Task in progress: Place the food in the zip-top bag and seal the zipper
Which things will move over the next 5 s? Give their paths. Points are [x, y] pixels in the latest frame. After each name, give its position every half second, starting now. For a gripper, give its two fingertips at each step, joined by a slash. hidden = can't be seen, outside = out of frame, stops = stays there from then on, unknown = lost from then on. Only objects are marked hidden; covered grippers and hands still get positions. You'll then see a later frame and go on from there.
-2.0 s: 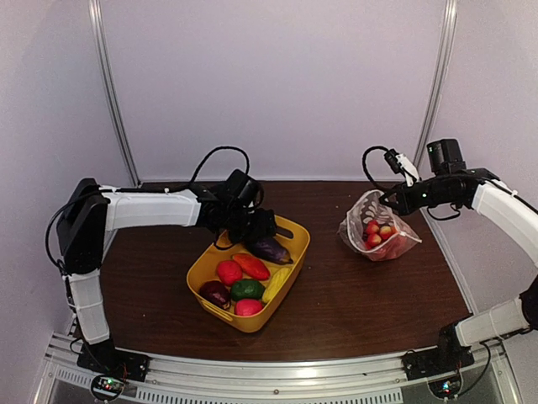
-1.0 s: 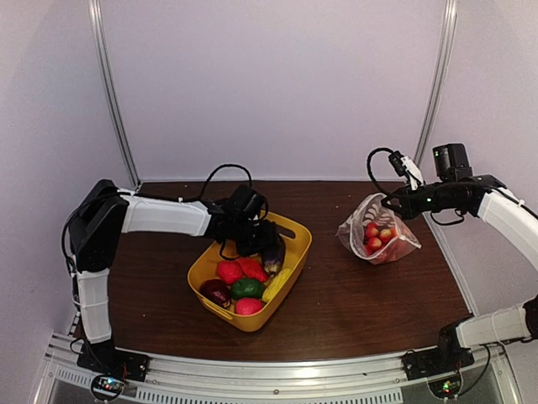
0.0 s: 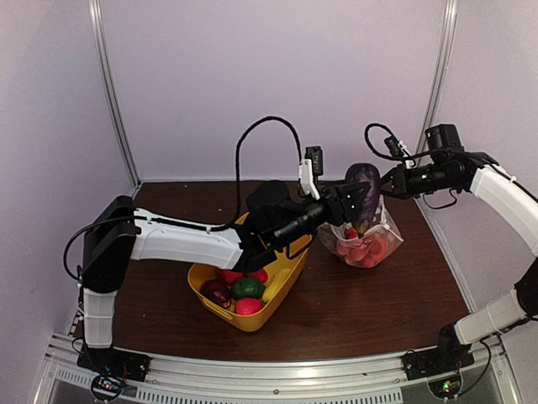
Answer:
clear zip-top bag: [362, 235] [361, 238] [369, 216] [363, 219] [373, 219] [379, 207] [384, 196] [387, 213] [374, 226] [365, 238] [365, 239]
purple eggplant: [362, 194] [363, 194] [362, 212] [363, 213] [369, 214] [380, 208] [386, 200] [386, 215] [375, 229] [373, 241] [373, 241]
bunch of small red fruits: [362, 248] [356, 253] [374, 242] [363, 242] [379, 243] [384, 238] [389, 234] [398, 245] [379, 253] [360, 257] [360, 257]
robot's left gripper: [350, 183]/[367, 185] [351, 181]/[371, 190] [342, 189]/[373, 207] [339, 172]/[363, 179] [345, 215]/[352, 216] [365, 164]/[365, 164] [359, 173]/[359, 173] [373, 206]/[373, 206] [337, 213]/[353, 207] [271, 212]/[299, 221] [240, 276]/[266, 294]
robot's right gripper: [373, 189]/[373, 189] [373, 185]/[373, 185] [377, 178]/[377, 178] [380, 177]/[380, 177] [384, 178]/[384, 178] [408, 161]/[408, 161] [405, 155]/[405, 155] [394, 183]/[394, 183] [392, 194]/[392, 194] [375, 200]/[375, 200] [375, 202]/[375, 202]

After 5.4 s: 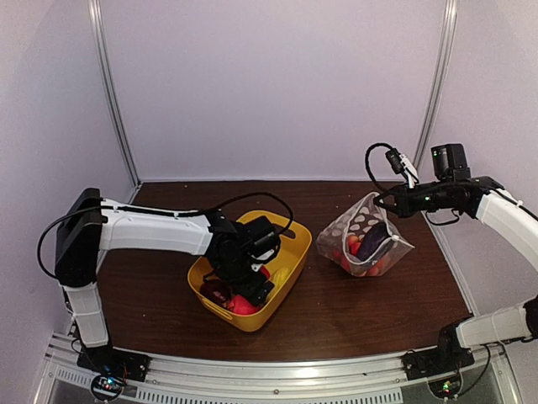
clear zip-top bag: [365, 239] [365, 239] [366, 237] [364, 235] [363, 231] [359, 233] [356, 228] [356, 224] [358, 223] [360, 219] [368, 212]
purple eggplant: [373, 242] [373, 242] [374, 241] [373, 239] [370, 238] [367, 241] [365, 236] [366, 233] [368, 232] [370, 230] [379, 226]
green avocado: hidden [254, 277] [306, 235] [369, 219] [356, 225] [355, 226] [352, 222] [351, 219] [354, 220] [359, 217] [340, 207]
bunch of small red fruits: [360, 257] [360, 257] [361, 256] [361, 254] [360, 252] [356, 256] [354, 251] [354, 248] [355, 247] [355, 244] [359, 241]
robot's left gripper: [237, 281]/[263, 300] [244, 274]/[263, 288] [290, 239]/[308, 250] [362, 224]/[378, 223] [347, 225]/[372, 213] [351, 213]/[374, 196] [351, 188]/[378, 182] [319, 210]/[333, 209] [331, 215]/[339, 214] [340, 208]/[340, 208] [347, 177]/[347, 177]
robot's right gripper: [375, 202]/[375, 202] [376, 201]/[376, 201] [377, 200]/[377, 200] [376, 193]/[376, 193] [373, 190]/[373, 190] [372, 190]/[372, 190] [366, 188]/[366, 188] [369, 180]/[369, 180] [369, 182]/[370, 182] [377, 178]/[377, 178] [394, 167]/[394, 167]

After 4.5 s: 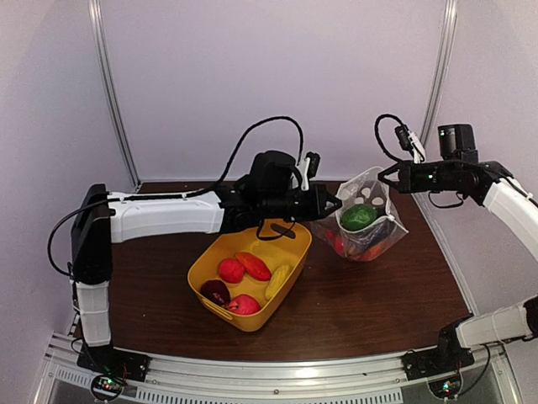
clear zip-top bag: [360, 219] [369, 212] [378, 211] [375, 224] [374, 228] [374, 228] [374, 228] [372, 228] [367, 228] [363, 225] [372, 212]
purple eggplant: [370, 230] [380, 226] [389, 226] [386, 236] [386, 239] [386, 239] [386, 239] [383, 239] [378, 239] [375, 238] [385, 227]
green avocado: [359, 217] [342, 207] [357, 211] [347, 226] [345, 231] [345, 231] [345, 231] [343, 231] [342, 227] [336, 224] [341, 216]
round red fruit: [231, 270] [231, 270] [231, 270] [231, 270] [231, 270] [229, 272] [264, 244] [356, 189] [366, 192] [356, 215] [358, 220]
bunch of small red fruits: [355, 244] [361, 240] [379, 231] [376, 240] [375, 243] [375, 243] [375, 243] [373, 242] [370, 243] [368, 242] [376, 232]
robot's left gripper: [341, 205]/[341, 205] [347, 175]/[347, 175] [330, 204]/[342, 197] [258, 215]/[283, 222] [230, 248]/[251, 262] [227, 263]/[242, 276] [259, 233]/[277, 247] [352, 173]/[368, 175] [366, 183]/[383, 185] [354, 187]/[378, 194] [306, 163]/[340, 178]
robot's right gripper: [380, 177]/[380, 177] [395, 164]/[395, 164] [395, 178]/[395, 178] [388, 186]/[388, 186] [386, 188]/[386, 188] [386, 188]/[386, 188] [386, 187]/[386, 187] [383, 185]/[383, 185] [377, 180]/[377, 181] [374, 182]/[374, 182] [388, 169]/[388, 169]

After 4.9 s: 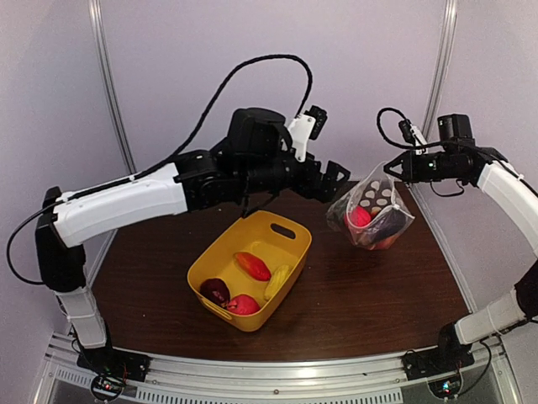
clear zip-top bag: [372, 211] [376, 221] [380, 227] [380, 228] [380, 228] [370, 234] [369, 230] [371, 224] [374, 228] [375, 231] [377, 232]
purple eggplant: [385, 226] [388, 236] [390, 242] [390, 242] [390, 242] [382, 247] [382, 246] [386, 240] [388, 245] [388, 249] [389, 250]
green avocado: [340, 215] [347, 223] [351, 229] [351, 229] [351, 229] hidden hidden [335, 229] hidden hidden hidden
round red fruit: [357, 219] [361, 231] [364, 238] [365, 240] [365, 240] [352, 244] [348, 240] [354, 236] [358, 239] stops
red-orange mango: [253, 266] [253, 266] [254, 266] [257, 265] [305, 223] [364, 205] [371, 227] [370, 222] [370, 225] [371, 228] [372, 229]
bunch of small red fruits: [376, 232] [377, 234] [377, 235] [378, 235] [378, 236] [371, 248] [371, 252] [371, 246] [379, 251] [383, 255] [386, 257]
robot's left gripper: [314, 161]/[348, 177] [246, 249]/[274, 267] [239, 263]/[267, 271] [259, 262]/[272, 265] [290, 218]/[304, 223] [365, 200]/[375, 207] [367, 195]/[387, 207] [355, 189]/[380, 209] [281, 211]/[310, 235] [234, 270]/[256, 288] [236, 295]/[258, 315]
robot's right gripper: [386, 170]/[386, 170] [384, 193]/[384, 193] [385, 194]/[385, 194] [385, 196]/[385, 196] [386, 196]/[386, 196] [380, 189]/[380, 189] [376, 190]/[376, 190] [380, 185]/[380, 185] [386, 190]/[386, 190] stops

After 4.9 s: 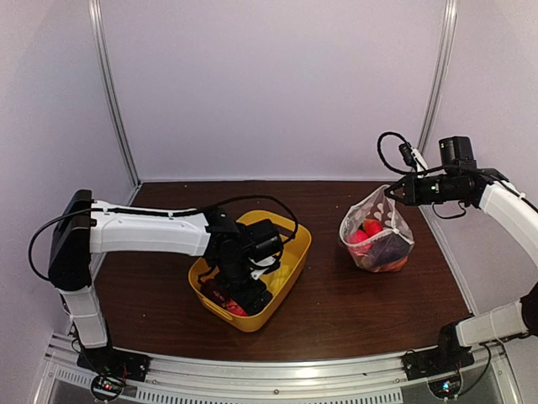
clear zip-top bag: [377, 232] [376, 232] [377, 232] [374, 230] [371, 228] [369, 225] [373, 228] [373, 230] [371, 231] [378, 216] [375, 218]
purple eggplant: [389, 250] [388, 250] [389, 250] [384, 248] [378, 246] [377, 244] [384, 245] [386, 247] [385, 245] [390, 234] [388, 236]
round red fruit: [359, 242] [358, 241] [359, 242] [355, 237] [350, 232] [349, 229] [353, 236] [353, 240] [352, 232] [357, 217] [354, 217]
red apple: [241, 306] [250, 290] [279, 241] [315, 226] [351, 214] [362, 217] [366, 228] [366, 231] [372, 226] [379, 210] [378, 212]
bunch of small red fruits: [386, 257] [385, 257] [386, 257] [382, 257] [378, 257] [375, 255] [374, 255] [373, 256] [367, 257] [374, 247] [368, 248]
robot's left gripper: [237, 293]/[259, 313] [235, 294]/[252, 310] [274, 231]/[294, 245] [354, 178]/[373, 187] [364, 195]/[384, 206] [348, 179]/[378, 198] [327, 206]/[347, 209] [341, 227]/[355, 227] [344, 237]/[345, 237] [359, 198]/[359, 198] [355, 204]/[355, 204]
robot's right gripper: [386, 193]/[387, 193] [387, 194]/[387, 194] [388, 194]/[388, 194] [386, 190]/[386, 190] [383, 187]/[383, 187] [384, 183]/[384, 183] [382, 188]/[382, 188] [381, 191]/[381, 191] [384, 193]/[384, 193] [401, 181]/[401, 181] [385, 192]/[385, 192]

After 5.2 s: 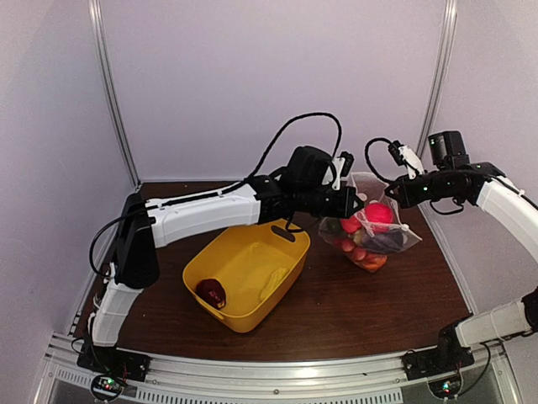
clear zip-top bag: [371, 224] [382, 228] [377, 233] [377, 235] [377, 235] [377, 236] [369, 237] [362, 238] [354, 240] [359, 239] [364, 244]
purple eggplant: [385, 240] [396, 245] [396, 247] hidden hidden hidden hidden hidden [362, 258] [378, 254] [381, 260]
green avocado: [333, 227] hidden [347, 237] [347, 239] [346, 239] [345, 239] [335, 242] hidden hidden [324, 242] hidden
round red fruit: [351, 221] [363, 233] [363, 244] [362, 245] [362, 246] [360, 247] [348, 251] [339, 249] [329, 248] [336, 254] [342, 261]
red apple: [377, 217] [378, 230] [376, 242] [376, 242] [376, 242] [375, 243] [365, 246] [353, 245] [342, 244] [354, 255] [355, 263]
dark red fruit: [211, 294] [211, 294] [211, 294] [209, 294] [223, 283] [302, 221] [369, 221] [364, 221] [358, 222] [359, 227] [362, 235]
bunch of small red fruits: [362, 252] [388, 249] hidden hidden hidden hidden [365, 263] [362, 266] [359, 269] hidden hidden
robot's left gripper: [361, 206]/[361, 206] [324, 214]/[351, 218] [241, 243]/[269, 256] [204, 279]/[230, 299] [217, 270]/[237, 289] [289, 203]/[314, 213] [360, 210]/[381, 217] [354, 208]/[378, 216] [346, 200]/[376, 216] [330, 162]/[362, 179] [332, 241]/[345, 250]
robot's right gripper: [387, 193]/[387, 193] [386, 192]/[387, 192] [384, 198]/[384, 198] [382, 200]/[383, 200] [382, 200]/[383, 200] [382, 201]/[382, 201] [376, 197]/[376, 197] [371, 197]/[371, 197] [368, 198]/[368, 198] [367, 200]/[367, 200] [368, 209]/[368, 209]

